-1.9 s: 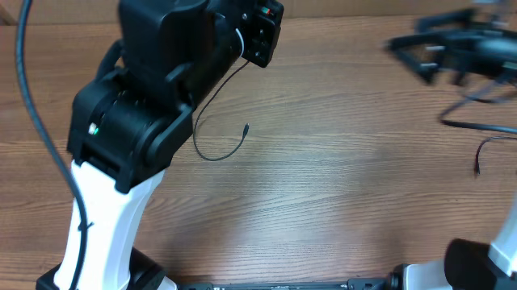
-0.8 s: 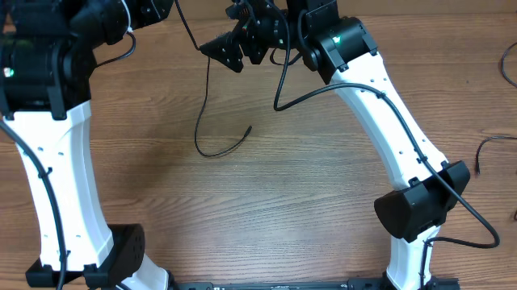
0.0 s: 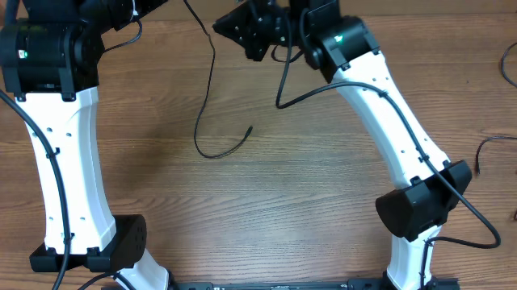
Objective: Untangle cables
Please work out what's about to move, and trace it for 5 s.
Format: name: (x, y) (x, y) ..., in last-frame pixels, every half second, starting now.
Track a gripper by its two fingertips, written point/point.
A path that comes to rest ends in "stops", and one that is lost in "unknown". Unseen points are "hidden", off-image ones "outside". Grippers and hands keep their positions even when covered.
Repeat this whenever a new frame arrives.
thin black cable: (209, 85) (209, 85) (239, 81) (300, 76) (394, 80) (446, 114) (446, 114) (446, 114) (446, 114) (446, 114) (455, 107)
robot's left gripper: outside outside outside outside (190, 11)/(211, 2) (238, 14)/(266, 11) (228, 55)/(242, 56) (241, 92)/(243, 92) (251, 105)/(253, 106) (257, 109)/(261, 111) (261, 112)/(266, 113)
robot's right gripper: (222, 26)/(222, 24) (212, 49)/(225, 11) (222, 27)/(222, 27) outside outside outside outside (388, 44)/(421, 40) (376, 81)/(411, 89) (382, 105)/(399, 114) (384, 116)/(384, 116)

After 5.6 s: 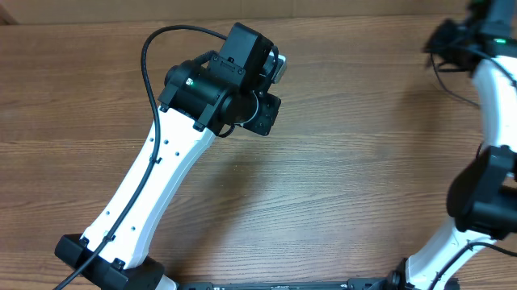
thin black cable: (467, 98) (478, 104) (474, 100) stops
robot's left gripper: (262, 112)/(268, 115) (263, 111)/(270, 114) (269, 106)/(277, 109) (202, 92)/(216, 96) (107, 105)/(115, 105) (111, 118)/(118, 115) (119, 122)/(169, 106) (179, 95)/(220, 85) (172, 75)/(215, 69) (40, 149)/(109, 137) (74, 159)/(126, 142)
robot's right gripper: (449, 38)/(449, 38) outside outside (515, 0)/outside (401, 47)/(452, 45) (415, 91)/(477, 89) (419, 124)/(480, 127) (417, 124)/(477, 128) stops

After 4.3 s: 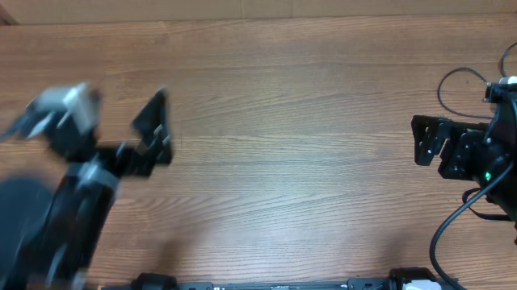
robot's left gripper: (92, 100)/(154, 97) (44, 173)/(104, 154) (95, 167)/(141, 150) (88, 182)/(130, 160) (117, 178)/(159, 165) stops
robot's right gripper: (416, 124)/(476, 128) (416, 124)/(476, 128) (416, 124)/(475, 128) (416, 124)/(475, 128) (416, 124)/(475, 128) (416, 124)/(475, 128) (415, 122)/(475, 126) (390, 126)/(441, 123) (388, 148)/(434, 149) (395, 153)/(442, 156) (385, 155)/(430, 156)

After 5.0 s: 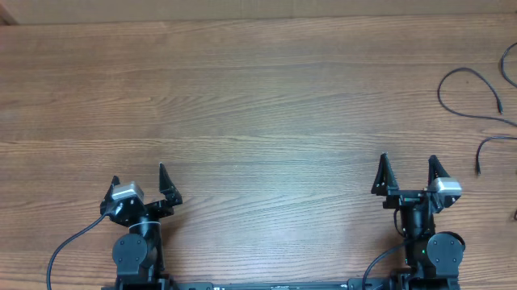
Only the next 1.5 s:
robot's right gripper: (385, 155)/(430, 156) (372, 163)/(414, 159) stops

